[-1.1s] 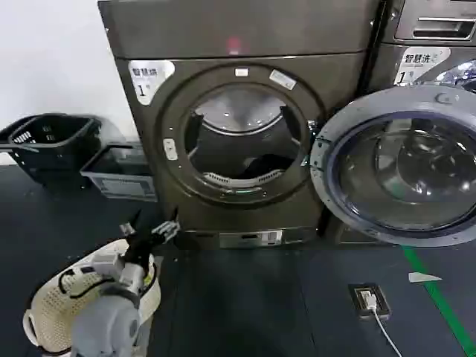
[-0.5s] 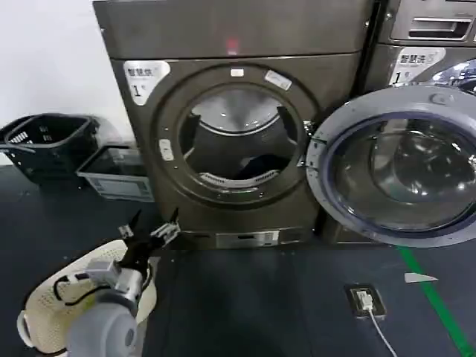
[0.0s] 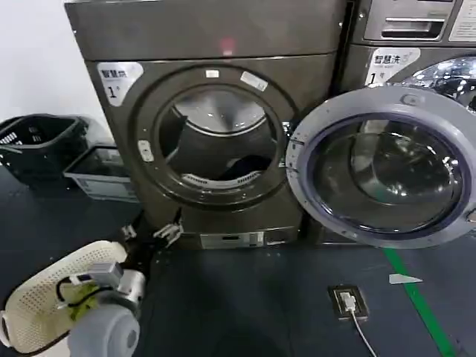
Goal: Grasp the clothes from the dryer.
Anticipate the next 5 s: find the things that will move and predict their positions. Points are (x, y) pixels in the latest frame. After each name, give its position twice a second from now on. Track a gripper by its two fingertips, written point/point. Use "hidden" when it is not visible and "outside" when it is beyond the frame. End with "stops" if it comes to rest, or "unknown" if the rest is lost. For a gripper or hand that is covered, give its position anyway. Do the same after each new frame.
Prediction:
blue and white garment: (245, 170) (230, 170) (217, 170) (212, 172) (212, 176) (217, 183) (216, 192) (214, 202) (217, 206) stops
robot's left gripper: (151, 202)/(181, 202) (152, 201)/(182, 201) (152, 202)/(182, 202) (152, 202)/(182, 202) (153, 200)/(183, 200) (153, 200)/(183, 200) (154, 201)/(183, 201) (154, 200)/(184, 201) (159, 196)/(188, 196) (179, 168)/(204, 169) (225, 166)/(239, 181)

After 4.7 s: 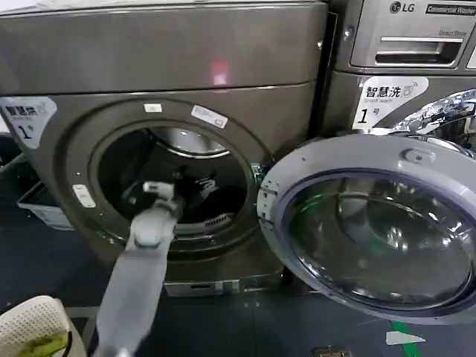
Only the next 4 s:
blue and white garment: (218, 206) (218, 206) (218, 206) (218, 206) (216, 204) (217, 194) (211, 174) (195, 168) (186, 167)
robot's left gripper: (196, 157)/(219, 163) (226, 184)/(234, 202) (215, 201)/(215, 219) (212, 220)/(212, 220) (214, 210)/(214, 210) (228, 184)/(228, 184) (216, 154)/(216, 154) (191, 151)/(191, 151) (185, 154)/(185, 154)

